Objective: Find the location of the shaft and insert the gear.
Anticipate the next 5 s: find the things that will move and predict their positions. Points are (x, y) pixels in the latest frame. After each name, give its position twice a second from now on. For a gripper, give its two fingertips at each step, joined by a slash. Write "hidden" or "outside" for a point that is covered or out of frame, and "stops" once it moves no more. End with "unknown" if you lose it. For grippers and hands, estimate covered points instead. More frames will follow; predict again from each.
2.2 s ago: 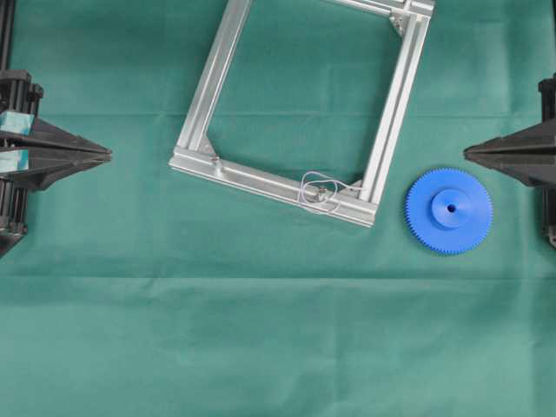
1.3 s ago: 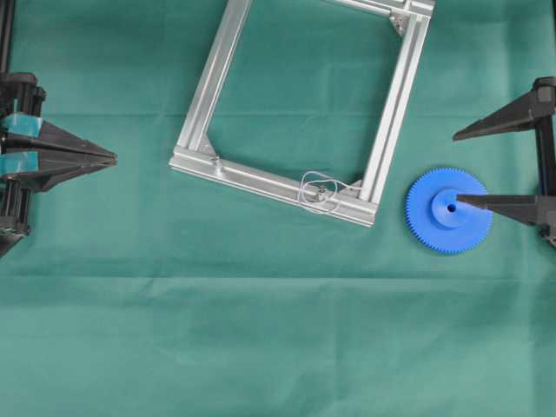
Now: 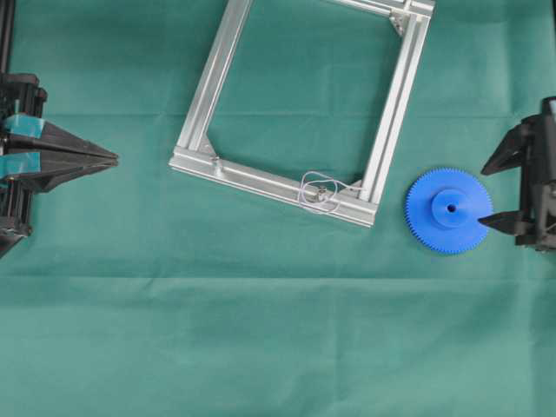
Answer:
blue plastic gear: (449, 211) (449, 211) (449, 211) (449, 211) (449, 211) (449, 211) (450, 211) (453, 210) (456, 209) (459, 204) (461, 196)
robot's right gripper: (465, 221)/(478, 165) (442, 230)/(455, 177) (437, 233)/(449, 182) (435, 233)/(447, 182) (435, 228)/(446, 177) (435, 228)/(446, 176) (432, 230)/(443, 179) (437, 223)/(446, 184) (437, 223)/(446, 184) (436, 215)/(446, 174) (443, 207)/(455, 164)

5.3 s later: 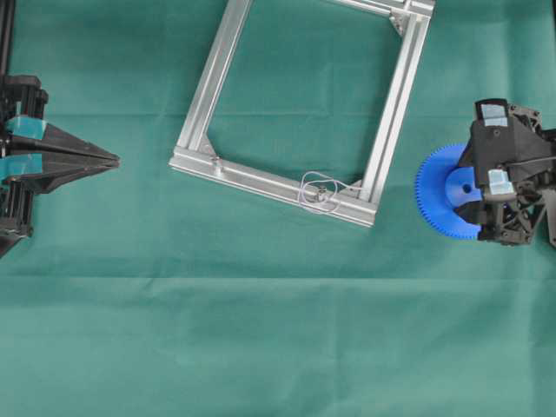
blue plastic gear: (463, 191) (421, 192) (379, 193) (337, 194) (334, 195) (328, 197) (327, 194) (327, 187) (329, 168) (330, 169) (334, 182)
robot's right gripper: (440, 206)/(452, 162) (406, 205)/(420, 162) (339, 204)/(356, 160) (305, 203)/(323, 160) (304, 207)/(321, 165) (299, 208)/(316, 166) (284, 206)/(300, 165) (291, 191)/(307, 150) (297, 174)/(313, 133) (311, 175)/(329, 134) (315, 194)/(331, 152)

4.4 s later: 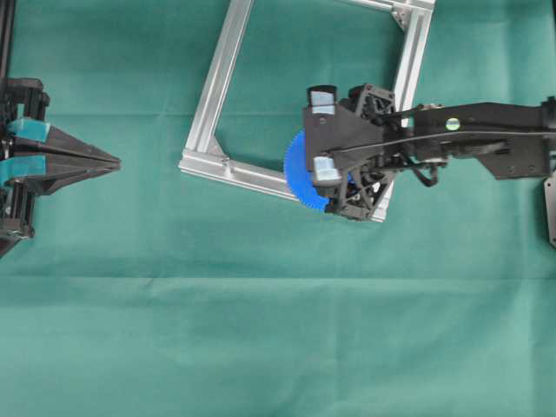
blue plastic gear: (329, 167) (333, 180) (334, 185) (333, 186) (332, 185) (332, 186) (332, 187) (332, 190) stops
robot's right gripper: (308, 175)/(324, 134) (317, 190)/(333, 148) (308, 201)/(323, 160) (307, 202)/(322, 160) (306, 201)/(321, 159) (307, 200)/(326, 161) (307, 199)/(327, 161) (308, 201)/(329, 164) stops

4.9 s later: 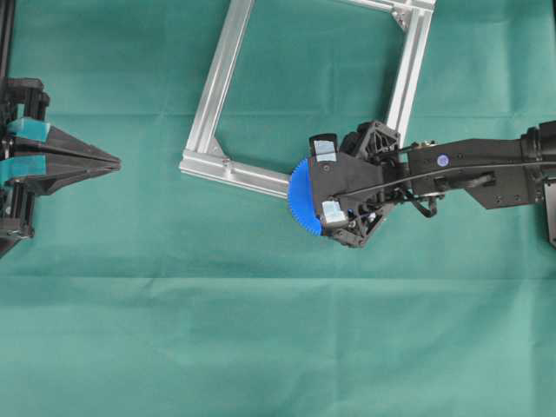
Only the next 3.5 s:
robot's right gripper: (307, 205)/(327, 169) (304, 209)/(329, 164) (303, 200)/(329, 152) (308, 189)/(335, 139) (334, 192)/(360, 141) (368, 195)/(392, 143) (384, 202)/(405, 150) (389, 210)/(409, 158)

